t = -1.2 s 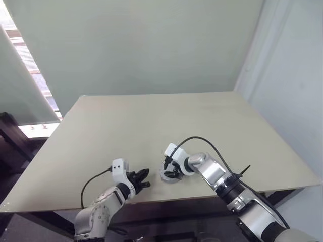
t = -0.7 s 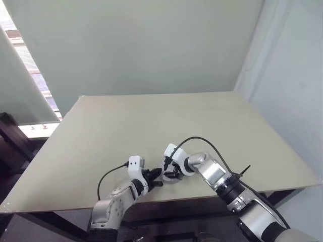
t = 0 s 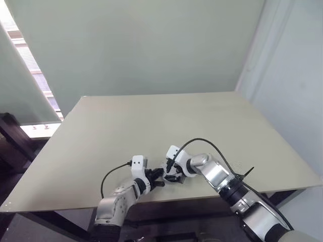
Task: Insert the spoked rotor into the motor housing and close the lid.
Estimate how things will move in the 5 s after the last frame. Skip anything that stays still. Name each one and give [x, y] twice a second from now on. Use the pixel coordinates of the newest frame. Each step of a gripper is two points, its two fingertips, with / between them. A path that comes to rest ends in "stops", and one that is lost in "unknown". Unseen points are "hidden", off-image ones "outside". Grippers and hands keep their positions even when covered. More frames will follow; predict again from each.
grey round motor housing with lid: [173, 172] [173, 172] [173, 172] [172, 172] [172, 172] [170, 170] [170, 169] [164, 163] [159, 156] [154, 155] [152, 159]
left gripper: [164, 169]/[165, 184] [165, 168]/[166, 183] [165, 168]/[166, 183] [164, 168]/[165, 184] [164, 169]/[165, 185] [161, 170]/[163, 185] [161, 171]/[155, 185] [155, 164]/[151, 177] [148, 156]/[148, 169] [150, 152]/[150, 166] [154, 152]/[152, 162]
right gripper: [164, 177]/[168, 162] [170, 176]/[175, 160] [180, 162]/[182, 160] [177, 163]/[183, 167] [173, 163]/[182, 174] [176, 164]/[180, 170] [176, 164]/[179, 170] [172, 158]/[174, 164] [167, 152]/[170, 159] [164, 150]/[167, 157] [161, 154]/[165, 161]

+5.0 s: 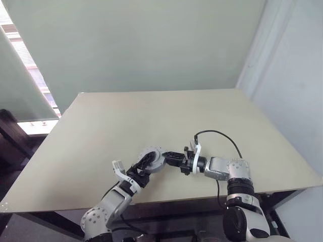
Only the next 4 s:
grey round motor housing with lid: [152, 159] [152, 158] [153, 158] [137, 151] [124, 154] [125, 156] [120, 159] stops
left gripper: [154, 152]/[152, 162] [153, 151]/[151, 161] [154, 151]/[151, 161] [138, 144]/[137, 154] [128, 148]/[126, 157] [128, 151]/[127, 160] [121, 150]/[120, 161] [113, 150]/[125, 160] [124, 156]/[142, 160]
right gripper: [161, 154]/[165, 161] [161, 153]/[165, 160] [157, 148]/[165, 162] [166, 156]/[170, 158] [164, 166]/[175, 152] [164, 168]/[175, 153] [164, 169]/[175, 153] [175, 163]/[187, 150] [190, 157]/[203, 147]

